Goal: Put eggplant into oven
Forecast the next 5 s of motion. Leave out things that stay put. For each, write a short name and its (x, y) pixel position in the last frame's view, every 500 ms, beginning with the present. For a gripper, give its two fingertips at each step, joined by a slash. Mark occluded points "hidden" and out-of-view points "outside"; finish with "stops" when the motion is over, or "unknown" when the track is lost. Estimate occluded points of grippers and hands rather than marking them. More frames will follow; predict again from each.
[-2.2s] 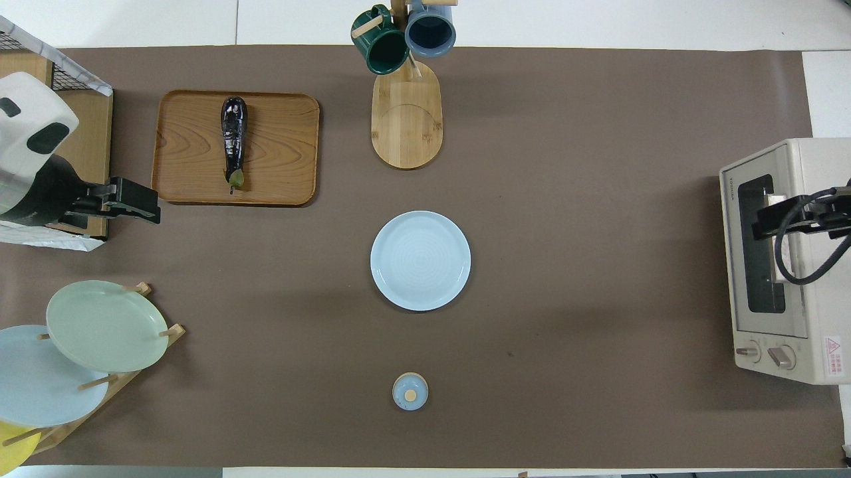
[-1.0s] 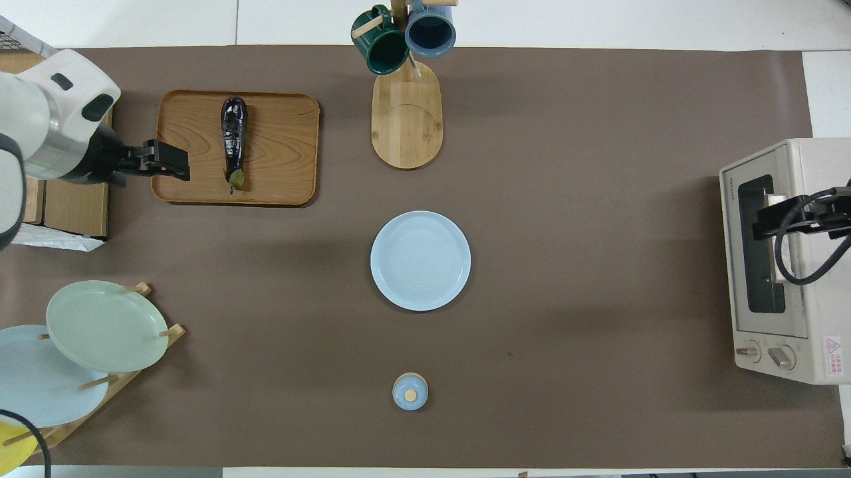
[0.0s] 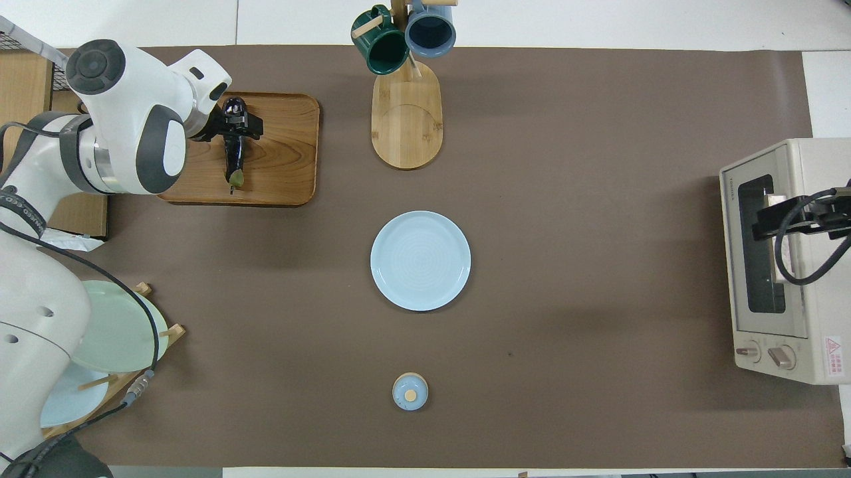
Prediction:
dark purple eggplant: (234, 142) (234, 141) (236, 137) (255, 146) (320, 201) (388, 267) (412, 272) (419, 269) stops
toaster oven door with glass window: (762, 243) (762, 243) (762, 243) (762, 243) (762, 243) (760, 243) (741, 244) (720, 246) (700, 248) (689, 250) (689, 250)
robot's left gripper: (253, 130)/(207, 132) (254, 138)/(216, 139) (244, 132)/(226, 133) (241, 135)/(221, 138) (341, 195)/(320, 199) (397, 258)/(378, 260) (422, 260)/(404, 261) (431, 260)/(409, 262) (400, 217)/(351, 228) (289, 168)/(237, 179) (220, 161)/(165, 168)
robot's right gripper: (831, 230)/(761, 231) (793, 227)/(762, 228) (769, 239)/(768, 239) (779, 242)/(778, 242) (791, 249)/(791, 249) (786, 252)/(785, 252) (720, 243)/(720, 244) (684, 241)/(684, 241) (651, 244)/(651, 244) (631, 246)/(630, 246) (526, 245)/(510, 247)

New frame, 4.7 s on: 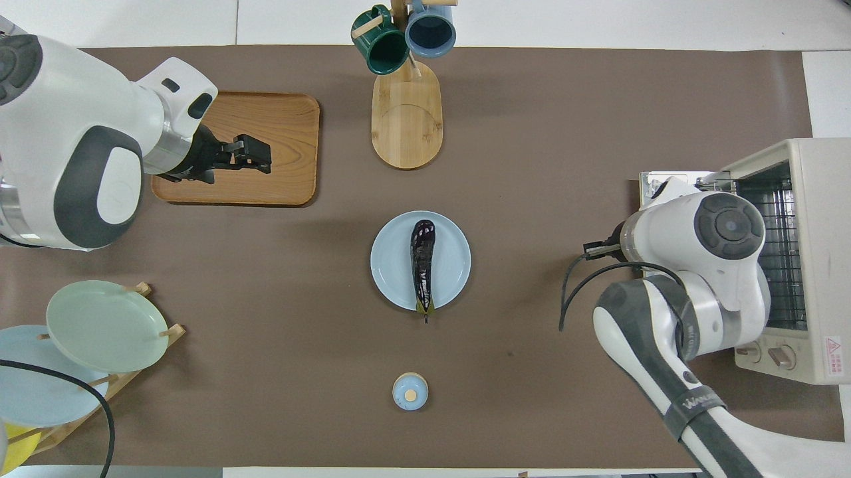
dark purple eggplant: (423, 267) (423, 267) (423, 267) (423, 267) (432, 265) (479, 246) hidden hidden hidden hidden (779, 231)
light blue plate: (420, 260) (420, 260) (420, 260) (420, 260) (429, 259) (475, 244) hidden (761, 230) stops
robot's left gripper: (251, 161)/(197, 170) (196, 162)/(138, 167) (179, 172)/(118, 174) (178, 199)/(114, 199) (163, 226)/(95, 226) (160, 226)/(92, 226) (162, 225)/(94, 225) (162, 225)/(94, 225) (164, 224)/(96, 224) (164, 217)/(96, 217) (161, 216)/(93, 217)
robot's right gripper: (581, 246)/(578, 247) (470, 237)/(447, 239) (376, 248)/(360, 250) (377, 266)/(361, 268) (378, 267)/(376, 267) (429, 253)/(427, 253) (563, 221)/(561, 221) (678, 242)/(676, 242) (724, 245)/(722, 245) (724, 250)/(722, 250) (722, 255)/(721, 256)

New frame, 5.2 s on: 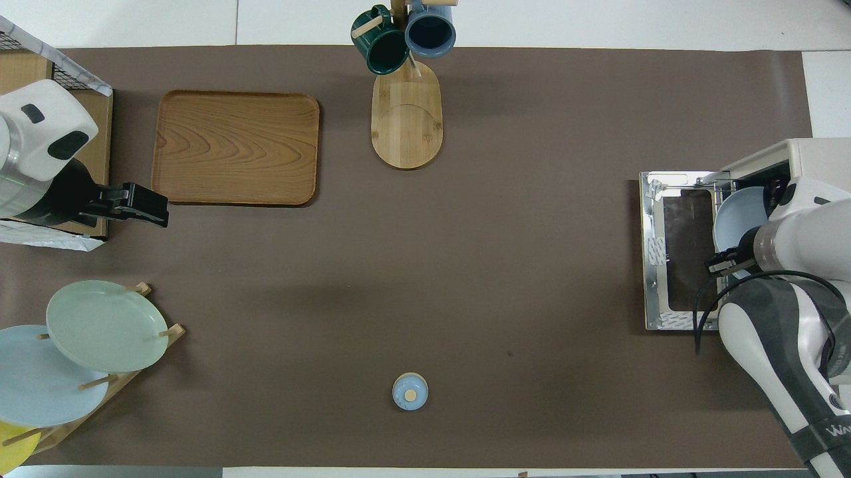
dark purple eggplant: (779, 231) (771, 231) (762, 230) (762, 232) hidden (762, 232) (762, 232) (762, 232) hidden hidden hidden
light blue plate: (762, 234) (756, 235) (749, 237) (749, 238) (751, 239) (751, 239) (751, 239) (751, 239) hidden hidden (802, 239)
toaster oven door with glass window: (689, 250) (689, 250) (689, 250) (689, 250) (689, 250) (689, 250) (689, 250) (690, 249) (698, 247) (729, 245) (762, 243)
robot's right gripper: (723, 256)/(719, 257) (724, 256)/(717, 258) (723, 256)/(717, 259) (680, 244)/(680, 244) (629, 238)/(628, 238) (630, 246)/(630, 246) (632, 250)/(632, 250) (635, 252)/(635, 252) (660, 241)/(659, 241) (744, 232)/(744, 232) (789, 225)/(788, 225)

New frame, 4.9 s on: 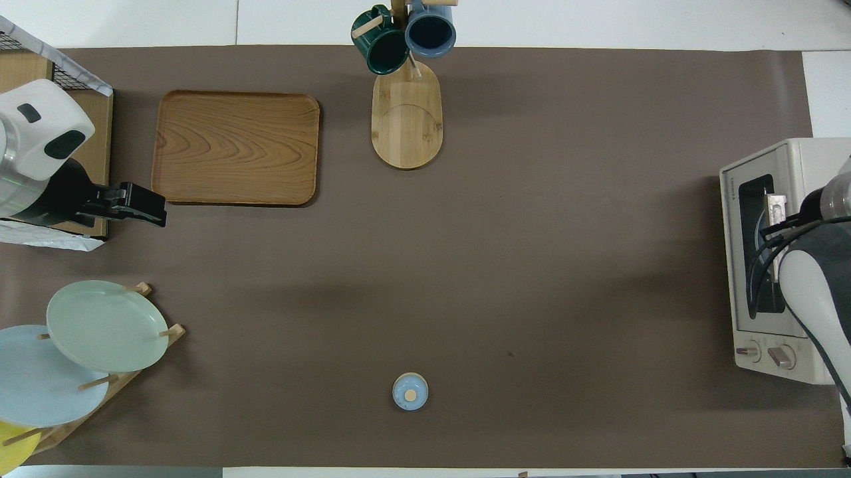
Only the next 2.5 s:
robot's right gripper: (781, 230)/(780, 230) (795, 217)/(795, 217) (801, 229)/(760, 234) (810, 227)/(742, 236) (817, 227)/(748, 235) (825, 231)/(757, 238)

